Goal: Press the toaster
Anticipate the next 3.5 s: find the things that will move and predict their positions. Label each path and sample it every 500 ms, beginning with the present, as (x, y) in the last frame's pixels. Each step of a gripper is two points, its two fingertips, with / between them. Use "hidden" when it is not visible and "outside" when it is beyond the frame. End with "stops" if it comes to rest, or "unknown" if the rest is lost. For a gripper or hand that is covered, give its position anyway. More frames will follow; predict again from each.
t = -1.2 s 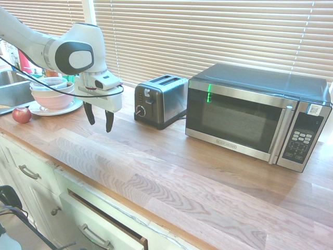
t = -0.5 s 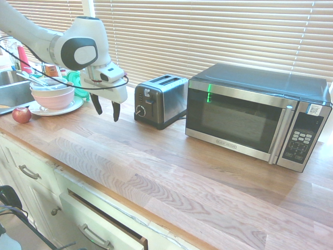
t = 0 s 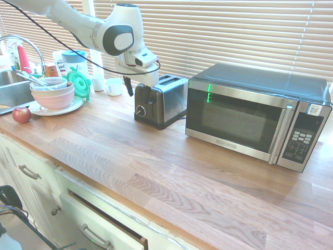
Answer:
black toaster lever: (149, 102) (149, 102) (149, 102) (149, 102) (149, 102) (149, 103) (150, 106) (150, 109)
gripper: (147, 101)/(133, 94) (152, 97)/(138, 90) (153, 99)/(139, 92) (151, 98)/(142, 93) (150, 97)/(147, 95) (150, 97)/(150, 97) (151, 104)/(151, 104) (150, 110)/(150, 110)

